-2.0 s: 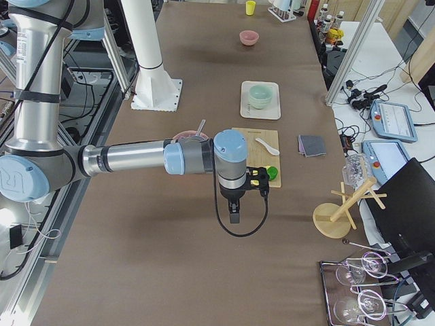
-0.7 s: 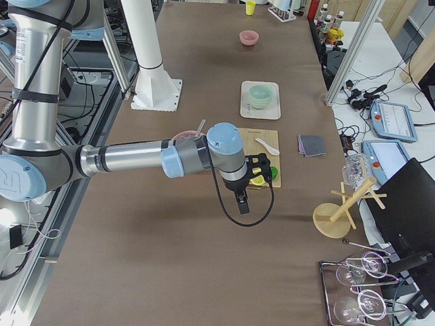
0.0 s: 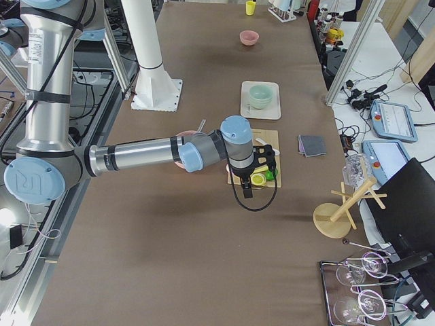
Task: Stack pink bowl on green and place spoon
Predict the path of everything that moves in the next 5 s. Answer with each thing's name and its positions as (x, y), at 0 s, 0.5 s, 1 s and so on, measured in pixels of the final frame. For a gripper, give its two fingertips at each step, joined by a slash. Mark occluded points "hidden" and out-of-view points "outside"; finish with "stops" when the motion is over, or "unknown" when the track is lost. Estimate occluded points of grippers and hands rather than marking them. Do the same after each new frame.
small pink bowl: (249, 38) (249, 38) (249, 38) (249, 38) (250, 38) (252, 38) (254, 40) (256, 51) (257, 66) (259, 81) (260, 86)
robot's left gripper: outside/(252, 1) (251, 14)/(249, 20) (252, 25)/(250, 30) (250, 31)/(249, 34) (250, 33)/(250, 33) (252, 31)/(252, 31) (254, 28)/(254, 28) (247, 53)/(247, 53) (253, 71)/(253, 71) (258, 75)/(258, 75) (259, 77)/(260, 77)
robot's right gripper: (244, 174)/(248, 195) (245, 168)/(246, 187) (245, 167)/(246, 186) (245, 166)/(246, 185) (245, 166)/(246, 185) stops

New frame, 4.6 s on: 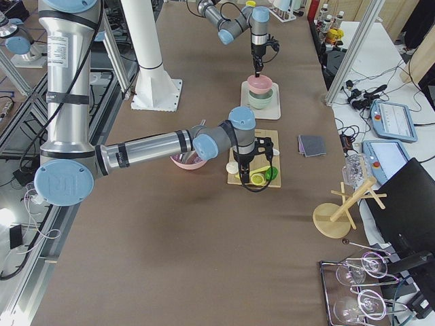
robot's left gripper: (258, 75)/(258, 76) (260, 78)/(260, 78) (259, 81)/(259, 81) (259, 82)/(259, 82) (259, 82)/(259, 82) (258, 83)/(259, 83) (258, 77)/(261, 82) (254, 49)/(256, 54) (256, 10)/(253, 18) outside outside
robot's right gripper: (244, 164)/(246, 182) (244, 163)/(246, 182) (244, 163)/(246, 182) (244, 163)/(246, 182) (245, 163)/(246, 181) (245, 163)/(246, 181) (246, 161)/(248, 179) (250, 154)/(252, 172) (254, 146)/(255, 163) (258, 134)/(257, 149) (264, 132)/(256, 144)

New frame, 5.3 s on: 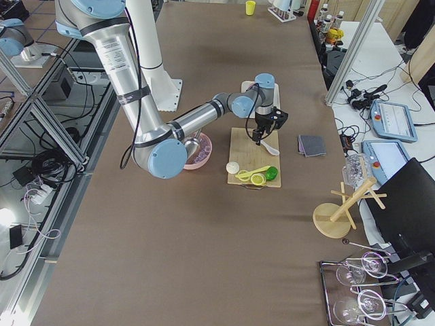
white spoon: (268, 147) (269, 147) (269, 147) (269, 147) (269, 147) (270, 147) (268, 136) (264, 118) (260, 99) (258, 92) (257, 93)
robot's right gripper: (267, 134)/(258, 145) (264, 138)/(257, 145) (262, 140)/(258, 144) (264, 137)/(259, 142) (264, 139)/(258, 145) (263, 141)/(259, 145) (264, 137)/(262, 139) (268, 114)/(267, 116) (256, 92)/(256, 95) (248, 88)/(249, 90) (247, 85)/(250, 93)

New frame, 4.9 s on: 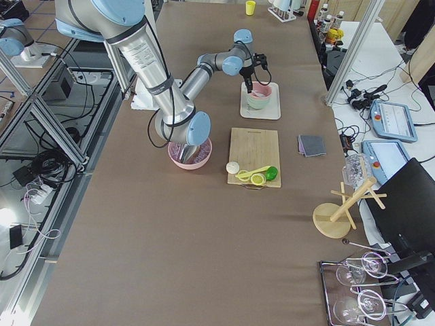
robot's right gripper: (247, 86)/(249, 93) (254, 82)/(258, 94) (272, 99)/(275, 112) (280, 127)/(284, 143) (272, 173)/(276, 193) (239, 217)/(239, 240) (224, 227)/(222, 251) (220, 224)/(218, 248) (219, 225)/(216, 249) stops

